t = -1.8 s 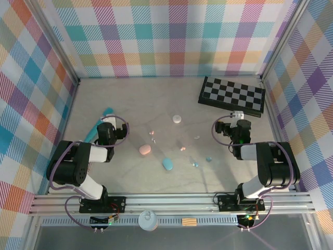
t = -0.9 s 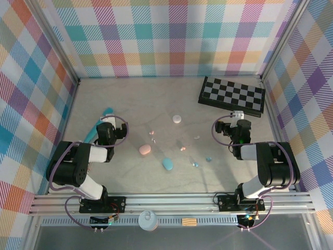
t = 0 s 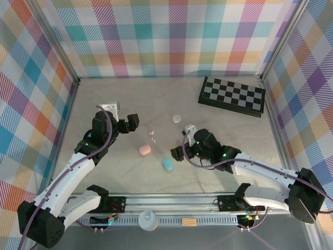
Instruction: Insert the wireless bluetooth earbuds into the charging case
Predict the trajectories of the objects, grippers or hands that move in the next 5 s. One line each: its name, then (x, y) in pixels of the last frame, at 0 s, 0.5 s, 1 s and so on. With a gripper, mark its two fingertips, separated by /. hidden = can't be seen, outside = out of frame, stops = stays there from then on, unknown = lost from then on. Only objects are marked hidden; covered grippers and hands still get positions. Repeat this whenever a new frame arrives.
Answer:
blue earbud charging case: (168, 164) (168, 164) (168, 164) (168, 154) (169, 145) (168, 137) (162, 140) stops
robot's left gripper: (116, 116)/(135, 115) (115, 122)/(134, 120) (115, 124)/(134, 122) (115, 124)/(133, 123) (120, 122)/(138, 126) (149, 130)/(156, 146) (160, 140)/(161, 154) (163, 141)/(163, 150) (164, 138)/(165, 147) stops
robot's right gripper: (173, 148)/(188, 139) (167, 167)/(179, 159) (164, 169)/(173, 162) (166, 169)/(172, 165) (169, 158)/(173, 153) (171, 146)/(173, 140) (166, 147)/(166, 141) (165, 145)/(165, 139) (166, 144)/(166, 138) stops

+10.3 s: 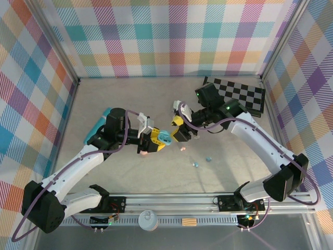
blue earbud charging case: (164, 137) (165, 136) (166, 134) (166, 130) (168, 125) (171, 119) stops
robot's left gripper: (165, 138)/(165, 144) (165, 138)/(165, 144) (166, 135)/(166, 141) (166, 132)/(167, 138) (167, 125)/(169, 133) (169, 116)/(173, 129) (171, 119)/(173, 130) stops
robot's right gripper: (171, 136)/(172, 125) (171, 131)/(175, 118) (172, 134)/(174, 120) (171, 127)/(172, 123) (172, 120)/(172, 119) (175, 115)/(175, 114) (175, 117)/(175, 116) (175, 117)/(175, 116) (175, 116)/(176, 116) (175, 118)/(176, 114) (174, 119)/(176, 113)

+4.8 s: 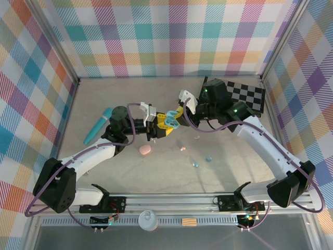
blue earbud charging case: (172, 120) (172, 118) (172, 117) (171, 116) (170, 115) (167, 116) (163, 117) (160, 119) stops
blue earbud: (209, 159) (209, 159) hidden hidden hidden hidden hidden (209, 158) (208, 158) (208, 158) (199, 146)
robot's left gripper: (172, 121)/(173, 128) (172, 120)/(173, 126) (171, 119)/(172, 125) (170, 117)/(171, 123) (169, 116)/(171, 122) (169, 116)/(170, 122) (163, 117)/(165, 124) (159, 120)/(161, 126) stops
robot's right gripper: (174, 118)/(176, 114) (172, 120)/(178, 107) (185, 112)/(195, 96) (202, 123)/(215, 125) (201, 153)/(211, 159) (202, 156)/(212, 161) (203, 152)/(214, 149) (203, 160)/(209, 156) (205, 160)/(210, 157) (205, 159)/(207, 157) (197, 144)/(199, 143)

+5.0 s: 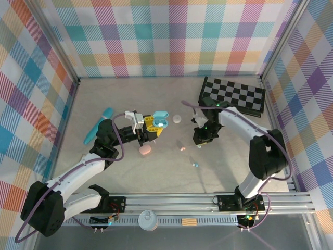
blue earbud: (199, 146) (193, 130) (186, 128) (173, 124) (170, 121) (169, 121) (168, 121) (168, 121) (167, 121) (166, 120) (165, 119)
robot's right gripper: (197, 144)/(199, 144) (192, 127)/(194, 128) (185, 125)/(186, 126) (173, 121)/(174, 121) (170, 119)/(171, 119) (169, 119)/(170, 119) (168, 120)/(169, 119) (168, 119)/(170, 118) (168, 118)/(171, 118) (167, 118)/(174, 118) (171, 119)/(179, 118)

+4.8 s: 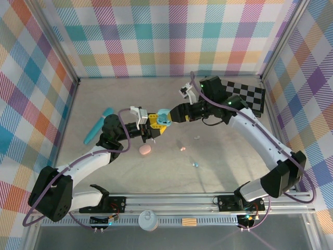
blue earbud charging case: (164, 118) (163, 116) (161, 115) stops
blue earbud: (165, 119) (164, 118) (163, 116) stops
robot's left gripper: (164, 119)/(166, 125) (163, 117)/(165, 123) (160, 115)/(162, 121) stops
robot's right gripper: (168, 118)/(175, 116) (184, 130)/(192, 128) (193, 157)/(203, 161) (187, 166)/(195, 171) (188, 164)/(196, 170) (189, 158)/(197, 164) (189, 153)/(197, 158) (191, 157)/(199, 162) (190, 160)/(196, 163) stops

